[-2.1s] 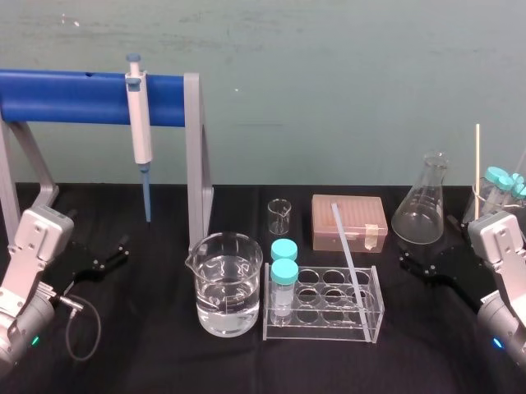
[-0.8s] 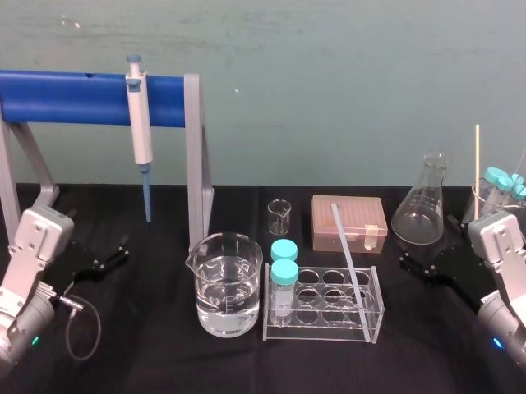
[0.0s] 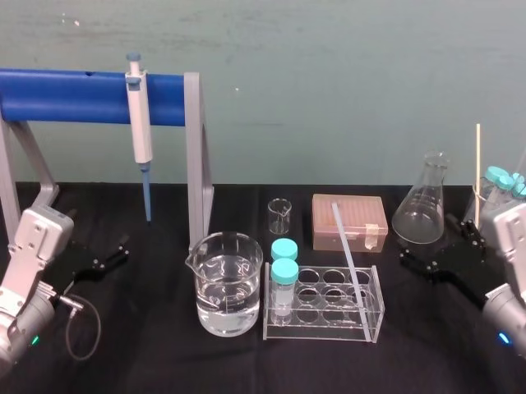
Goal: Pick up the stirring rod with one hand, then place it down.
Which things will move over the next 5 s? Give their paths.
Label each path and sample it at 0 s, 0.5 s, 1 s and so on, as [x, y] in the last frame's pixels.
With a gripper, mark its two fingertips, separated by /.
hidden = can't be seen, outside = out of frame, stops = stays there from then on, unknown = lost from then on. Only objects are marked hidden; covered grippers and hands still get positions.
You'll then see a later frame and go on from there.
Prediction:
translucent white stirring rod: [351, 272] [351, 272] [351, 272] [351, 272] [351, 272] [351, 272] [351, 272] [351, 269] [350, 261] [354, 246] [364, 216]
robot's right gripper: [397, 239]/[442, 217] [379, 241]/[417, 220] [334, 243]/[368, 220] [312, 238]/[348, 217] [312, 247]/[348, 225] [313, 246]/[347, 225] [321, 241]/[340, 229] [332, 237]/[335, 235] [331, 229]/[334, 227] [338, 213]/[342, 211] [355, 180]/[359, 178]

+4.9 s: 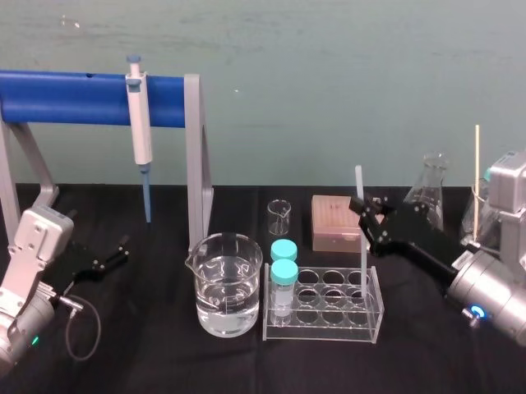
translucent white stirring rod: [362, 231] [373, 152] [365, 135] [362, 138] [362, 141] [361, 142] [361, 143] [360, 144] [359, 144] [357, 148] [361, 179]
robot's right gripper: [350, 197]/[354, 195] [367, 114]/[371, 112] [358, 100]/[362, 97] [355, 103]/[359, 101] [354, 105]/[358, 103] [354, 109]/[357, 107] [354, 108]/[358, 106] [354, 109]/[357, 107] [352, 109]/[356, 107] [350, 111]/[354, 109] [354, 145]/[357, 142]

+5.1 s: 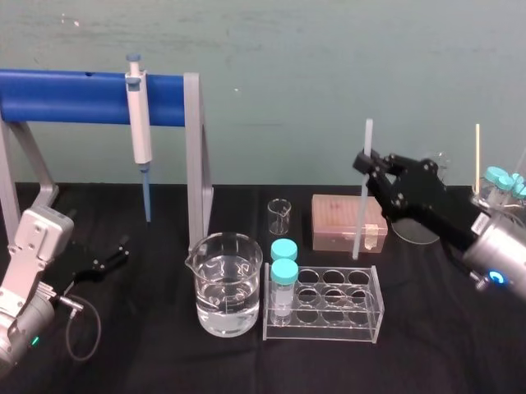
translucent white stirring rod: [363, 189] [367, 226] [367, 239] [364, 249] [361, 258] [359, 266] [361, 267] [357, 269] [347, 273] stops
robot's right gripper: [355, 157]/[358, 154] [360, 196]/[362, 193] [358, 210]/[360, 207] [352, 225]/[355, 222] [350, 234]/[353, 231] [347, 240]/[350, 237] [347, 241]/[350, 238] [345, 242]/[350, 237] [336, 247]/[353, 228] [372, 214]/[411, 196] [396, 238]/[439, 229]

